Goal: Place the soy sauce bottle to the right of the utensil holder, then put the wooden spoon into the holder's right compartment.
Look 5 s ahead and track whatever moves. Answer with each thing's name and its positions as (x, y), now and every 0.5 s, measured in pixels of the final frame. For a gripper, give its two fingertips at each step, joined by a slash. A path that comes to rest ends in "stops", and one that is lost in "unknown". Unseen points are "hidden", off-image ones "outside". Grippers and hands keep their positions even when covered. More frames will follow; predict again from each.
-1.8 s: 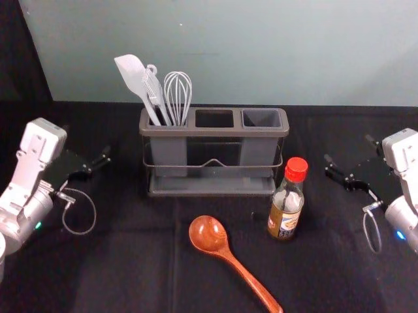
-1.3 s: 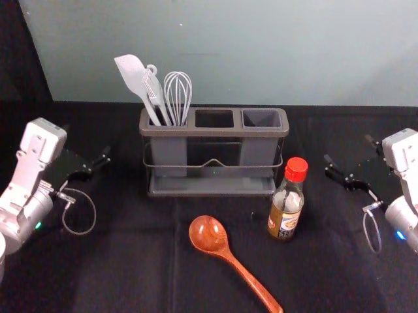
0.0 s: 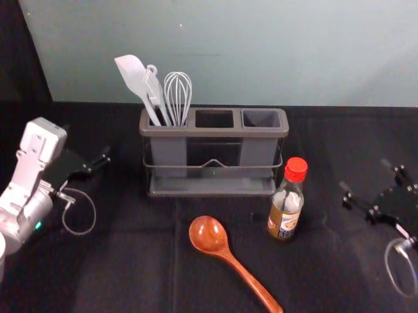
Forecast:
soy sauce bottle with red cap: (288, 200) (288, 200) (288, 200) (288, 200) (288, 200) (298, 191) (315, 172) (314, 155) (303, 148) (299, 148) (297, 148)
robot's right gripper: (342, 189)/(380, 166) (335, 216)/(369, 188) (292, 199)/(323, 169) (276, 183)/(305, 157) (279, 178)/(296, 163) (293, 167)/(306, 156) (320, 146)/(333, 137) (319, 122)/(333, 116) (304, 119)/(317, 114) (301, 108)/(329, 98) (302, 99)/(340, 83)

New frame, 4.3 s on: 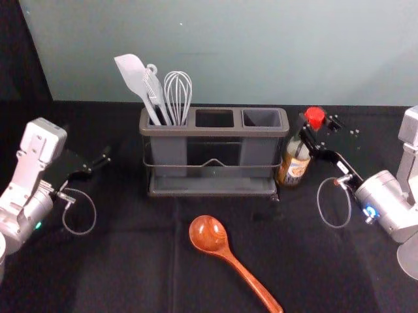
robot's right gripper: (299, 119)/(315, 113) (309, 95)/(346, 81) (275, 126)/(311, 104) (221, 210)/(250, 178) (211, 229)/(239, 197) (211, 229)/(239, 196) (211, 250)/(242, 220) (210, 260)/(242, 234) (199, 255)/(231, 228) (194, 249)/(224, 221) (191, 254)/(220, 226)

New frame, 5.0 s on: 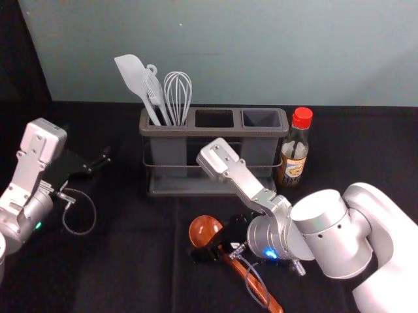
wooden spoon: (233, 261) (233, 261) (233, 260) (235, 255) (246, 231) (253, 201) (257, 182) (256, 179) (255, 176) (257, 138) (262, 85)
robot's right gripper: (191, 254)/(220, 226) (191, 256)/(220, 227) (191, 255)/(220, 227) (194, 248)/(219, 224) (209, 214)/(237, 192) (217, 180)/(249, 151) (226, 168)/(264, 140) (224, 170)/(262, 142) (224, 169)/(262, 141) (226, 121)/(265, 93) (234, 66)/(275, 39)

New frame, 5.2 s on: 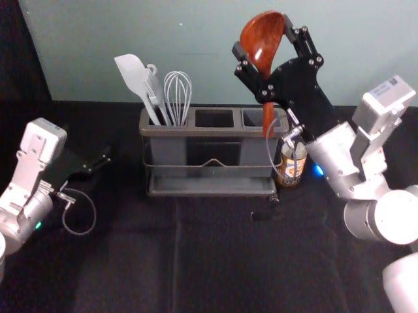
wooden spoon: (264, 67) (261, 50) (258, 45) (254, 61) (252, 88) (255, 101) (257, 106) (249, 119) stops
robot's right gripper: (236, 48)/(278, 23) (233, 25)/(274, 1) (231, 22)/(271, 0) (228, 37)/(266, 16) (227, 66)/(264, 47) (232, 82)/(267, 63) (235, 83)/(270, 65) (233, 84)/(275, 64) (236, 78)/(280, 58) (276, 54)/(325, 37) (346, 51)/(399, 41)

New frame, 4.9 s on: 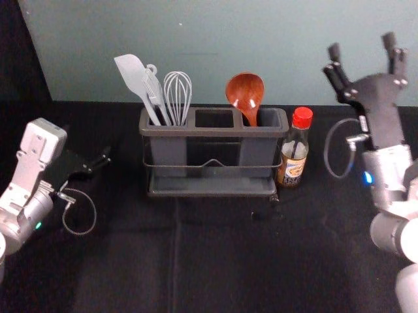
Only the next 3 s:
robot's right gripper: (336, 49)/(390, 37) (346, 82)/(394, 75) (332, 122)/(375, 115) (327, 139)/(368, 133) stops

